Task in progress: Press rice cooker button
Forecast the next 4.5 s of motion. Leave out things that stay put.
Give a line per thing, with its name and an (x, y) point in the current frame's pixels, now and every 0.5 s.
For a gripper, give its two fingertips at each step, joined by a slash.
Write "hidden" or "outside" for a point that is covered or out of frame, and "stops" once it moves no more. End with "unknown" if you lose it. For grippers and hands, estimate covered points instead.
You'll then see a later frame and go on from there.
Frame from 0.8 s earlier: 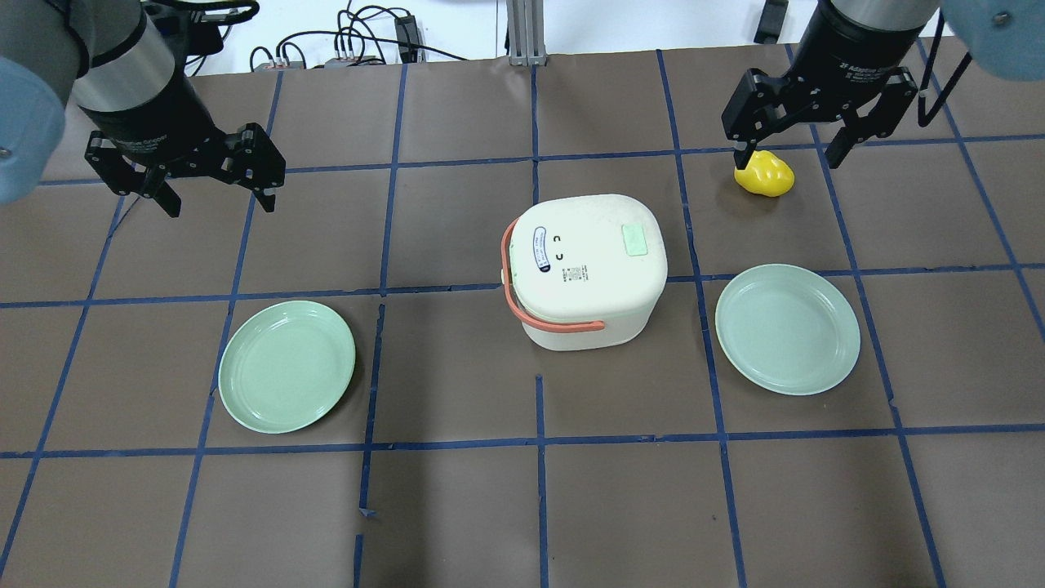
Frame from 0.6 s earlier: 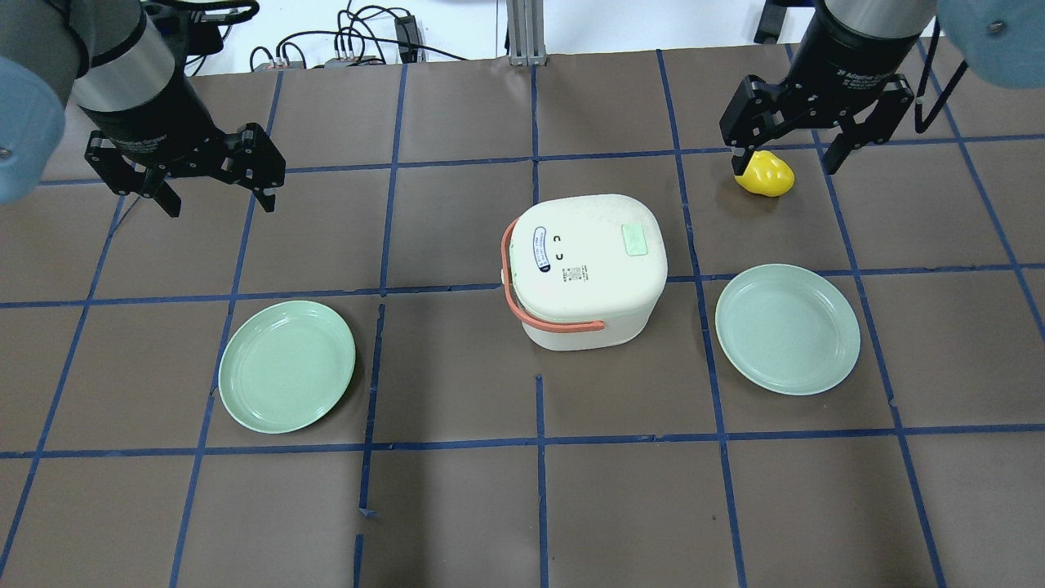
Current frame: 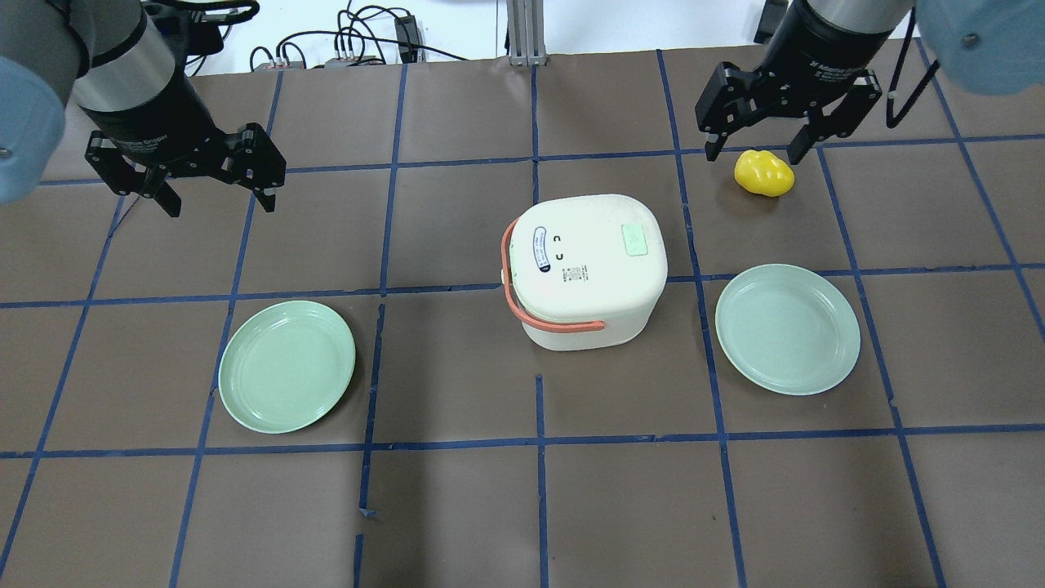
white rice cooker lid: (586, 256) (586, 256) (586, 256) (586, 256) (586, 256) (586, 256) (586, 256) (587, 252) (558, 233) (521, 219)
robot's right gripper: (712, 153)/(794, 157) (657, 171)/(695, 173) (652, 193)/(657, 193) (645, 214)/(650, 214) (644, 225)/(649, 226) (634, 230)/(639, 230) (632, 231)/(637, 231) (632, 222)/(639, 223) (629, 156)/(676, 160) (689, 112)/(772, 109)

